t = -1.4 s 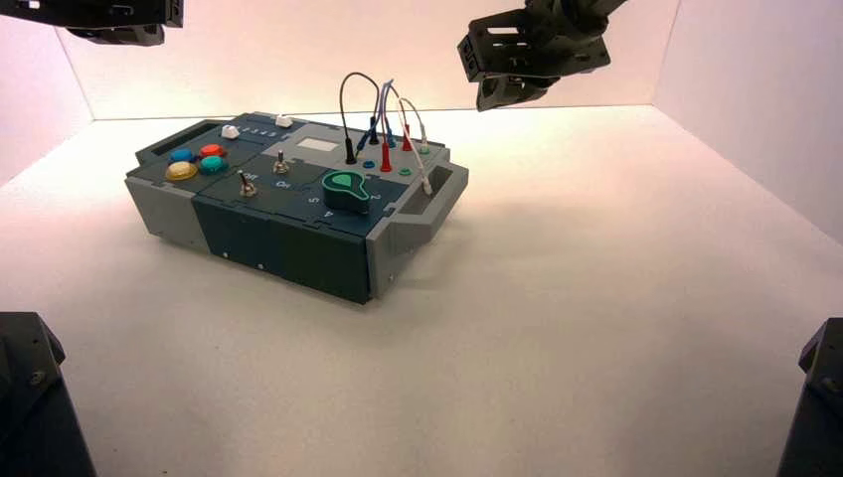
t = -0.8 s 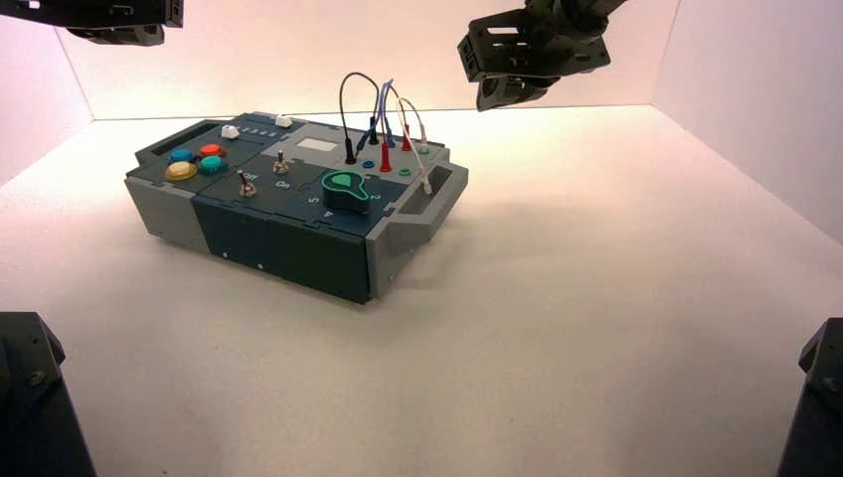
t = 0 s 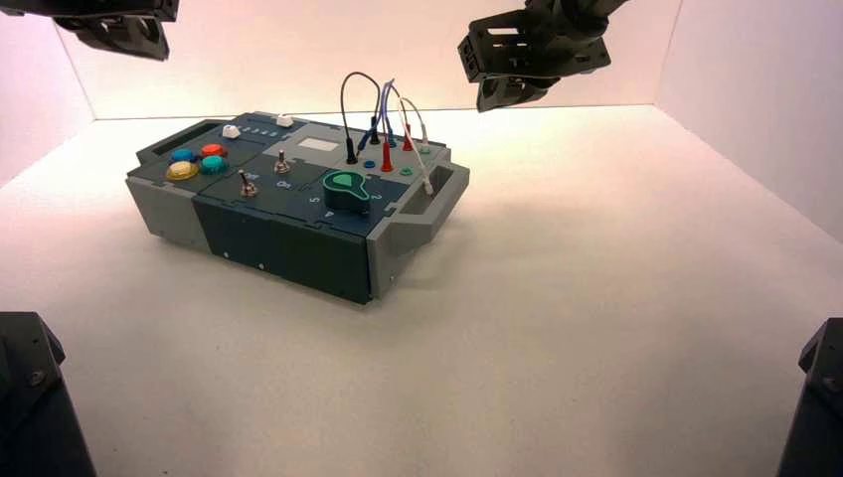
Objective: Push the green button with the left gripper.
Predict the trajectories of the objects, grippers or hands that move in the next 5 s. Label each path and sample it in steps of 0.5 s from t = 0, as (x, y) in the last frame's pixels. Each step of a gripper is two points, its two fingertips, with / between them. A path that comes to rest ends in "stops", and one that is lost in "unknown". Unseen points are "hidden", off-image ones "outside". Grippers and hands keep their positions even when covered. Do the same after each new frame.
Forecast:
robot's left gripper: (151, 47)/(152, 47) (158, 86)/(158, 86) (181, 129)/(181, 129) (192, 130)/(192, 130) (198, 143)/(198, 143) (208, 149)/(208, 149) (213, 153)/(214, 153) (207, 129)/(207, 129) (207, 128)/(207, 128) (203, 102)/(203, 102) (183, 70)/(183, 70)

